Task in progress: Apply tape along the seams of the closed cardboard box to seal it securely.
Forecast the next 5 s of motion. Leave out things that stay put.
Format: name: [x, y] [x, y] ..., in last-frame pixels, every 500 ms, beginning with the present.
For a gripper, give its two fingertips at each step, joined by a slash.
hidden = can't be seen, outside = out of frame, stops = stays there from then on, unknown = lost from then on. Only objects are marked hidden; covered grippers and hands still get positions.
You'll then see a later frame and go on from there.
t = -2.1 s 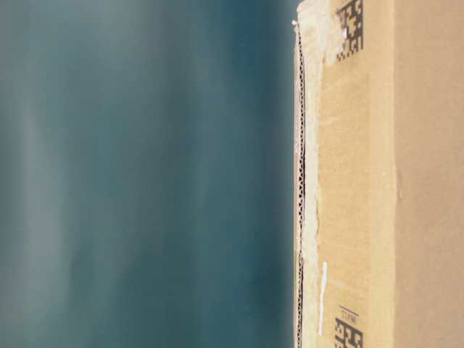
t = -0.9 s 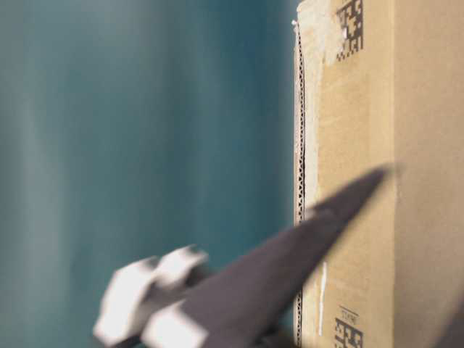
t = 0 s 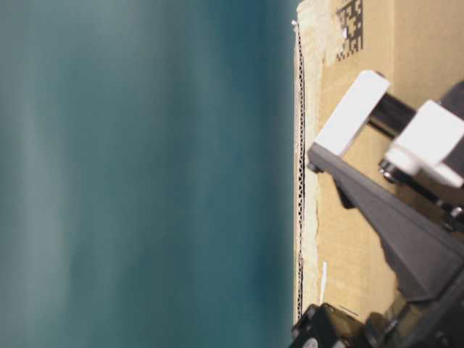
strip of brown tape: hidden hidden hidden hidden [291, 62] [265, 126] [291, 145] [296, 164] [296, 164] [298, 165] [310, 173]
robot's left gripper: outside outside outside outside [219, 112]/[226, 115] [201, 161]/[207, 163] [263, 198]/[269, 201] [266, 216]/[271, 220] [267, 217]/[272, 220] [269, 216]/[274, 219] [274, 216]/[279, 220]
robot's right gripper: outside outside outside outside outside outside outside [155, 43]/[155, 52] [166, 152]/[170, 151] [242, 208]/[235, 196] [292, 231]/[279, 214]

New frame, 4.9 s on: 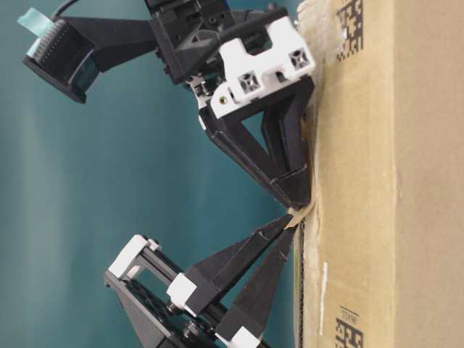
strip of brown tape: [308, 170] [315, 181] [322, 190] [324, 191] [326, 193] [326, 196] [326, 199] [325, 199] [322, 199] [311, 201] [308, 203]
robot's left gripper: [274, 216]/[279, 220] [278, 219]/[284, 223] [258, 200]/[318, 245] [266, 199]/[321, 248] [281, 199]/[328, 256] [286, 206]/[330, 267] [287, 212]/[330, 274] [236, 218]/[289, 272] [199, 225]/[257, 266] [189, 221]/[233, 248] [228, 215]/[230, 215]
robot's right gripper: [289, 230]/[276, 214] [310, 227]/[296, 210] [310, 226]/[297, 208] [320, 223]/[306, 205] [327, 221]/[312, 203] [327, 221]/[312, 203] [329, 220]/[314, 202] [327, 220]/[313, 202] [324, 187]/[309, 173] [221, 147]/[219, 145] [239, 194]/[237, 189]

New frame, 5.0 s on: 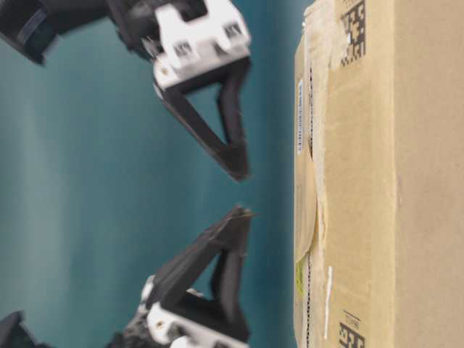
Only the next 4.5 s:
strip of brown tape: [308, 203] [323, 197] [324, 197] [317, 198] [317, 198] [324, 198] [327, 198] [320, 199] [316, 199] [315, 199]
robot's left gripper: [227, 215]/[229, 216] [306, 209]/[308, 209] [320, 229]/[322, 229] [321, 263]/[323, 264] [259, 218]/[261, 219] [302, 203]/[304, 204] [340, 246]/[343, 247] [314, 251]/[316, 252] [205, 319]/[206, 321] outside
robot's right gripper: [238, 193]/[236, 188] [304, 211]/[299, 206] [318, 208]/[312, 202] [316, 163]/[311, 159] [245, 193]/[243, 189] [306, 230]/[301, 224] [337, 187]/[331, 182] [311, 162]/[307, 159] [188, 54]/[190, 59] outside

